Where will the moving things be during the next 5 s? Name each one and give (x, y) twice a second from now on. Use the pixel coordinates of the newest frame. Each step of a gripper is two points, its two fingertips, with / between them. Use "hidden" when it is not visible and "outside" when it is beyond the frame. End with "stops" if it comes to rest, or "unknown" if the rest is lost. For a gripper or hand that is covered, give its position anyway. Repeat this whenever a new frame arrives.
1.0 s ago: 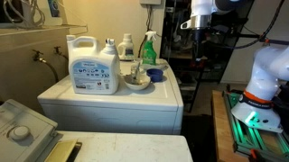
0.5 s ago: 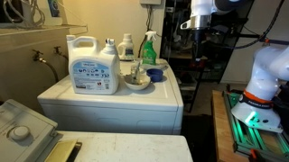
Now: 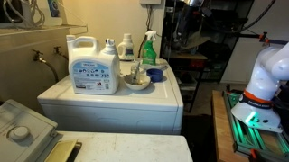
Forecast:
green spray bottle: (149, 51) (149, 51) (149, 51) (149, 51) (149, 51) (149, 51) (146, 46) (135, 33) (121, 40) (119, 47) (122, 50)
gripper: (181, 36)/(178, 40) (165, 20)/(161, 25) (160, 21)/(155, 26) (151, 30)/(148, 34) (154, 36)/(151, 38) (149, 36)/(147, 37) (147, 34)/(146, 35) (136, 10)/(135, 11) (119, 20)/(118, 22) (116, 29)/(116, 31) (119, 32)/(119, 34)

